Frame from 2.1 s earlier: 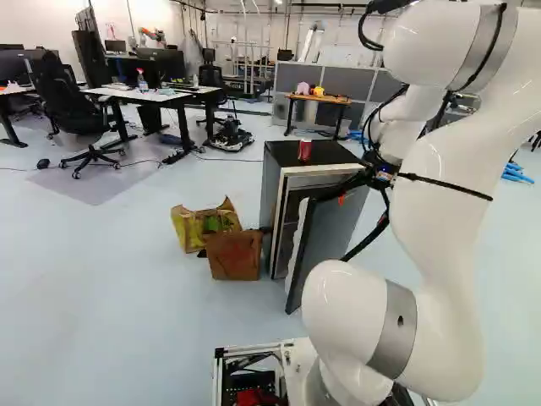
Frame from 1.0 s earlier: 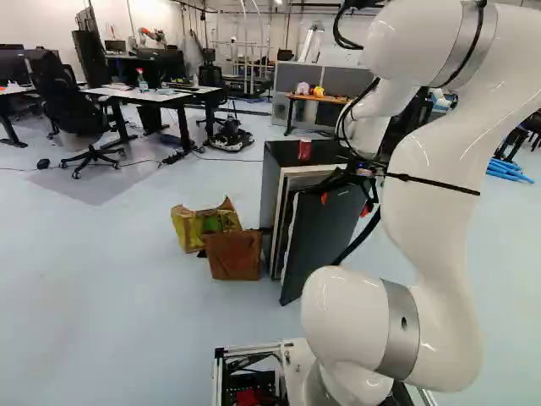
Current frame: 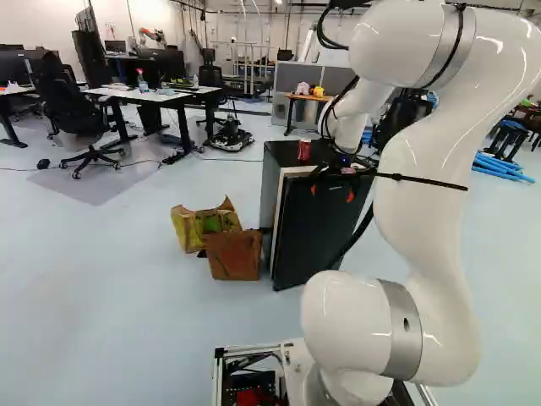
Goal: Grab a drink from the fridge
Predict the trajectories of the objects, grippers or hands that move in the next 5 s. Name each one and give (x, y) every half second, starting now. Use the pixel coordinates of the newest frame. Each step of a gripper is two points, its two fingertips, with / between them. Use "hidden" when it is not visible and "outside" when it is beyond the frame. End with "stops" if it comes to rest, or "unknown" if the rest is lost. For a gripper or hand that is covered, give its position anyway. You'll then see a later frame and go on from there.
robot's right gripper: (314, 195)/(346, 201) (314, 190)/(345, 195) (314, 187)/(345, 191) (315, 191)/(347, 196) (314, 195)/(347, 199) (310, 188)/(343, 192) (305, 177)/(338, 180) (302, 159)/(334, 162) (303, 144)/(336, 146) stops

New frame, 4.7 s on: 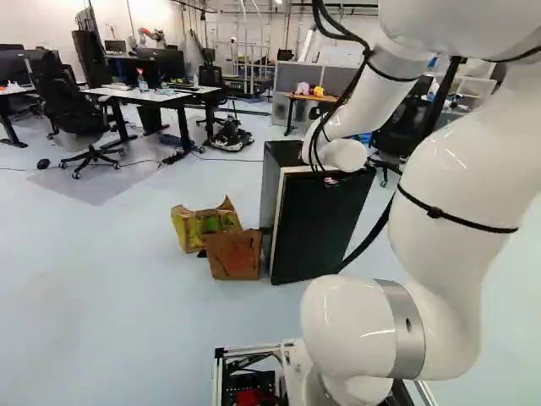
robot's right gripper: (302, 143)/(334, 146) (298, 146)/(329, 147) (292, 149)/(322, 148) (290, 154)/(319, 153) (290, 154)/(318, 153) (290, 152)/(317, 151) (290, 150)/(317, 149) (290, 149)/(317, 149) (290, 148)/(316, 150) (297, 148)/(307, 149) (298, 143)/(308, 144)

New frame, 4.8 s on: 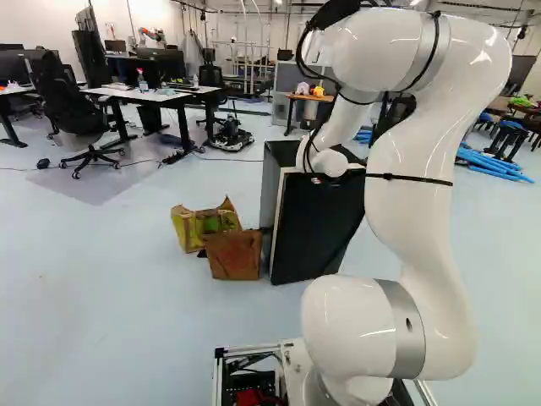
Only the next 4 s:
red soda can: hidden hidden hidden hidden hidden hidden (297, 170) (297, 179) (298, 184)
robot's right gripper: (297, 145)/(308, 146) (298, 141)/(309, 142) (297, 141)/(308, 143) (295, 143)/(306, 144) (292, 148)/(304, 148) (289, 158)/(301, 158) (287, 170)/(301, 170) (287, 179)/(301, 179) (287, 182)/(301, 182)

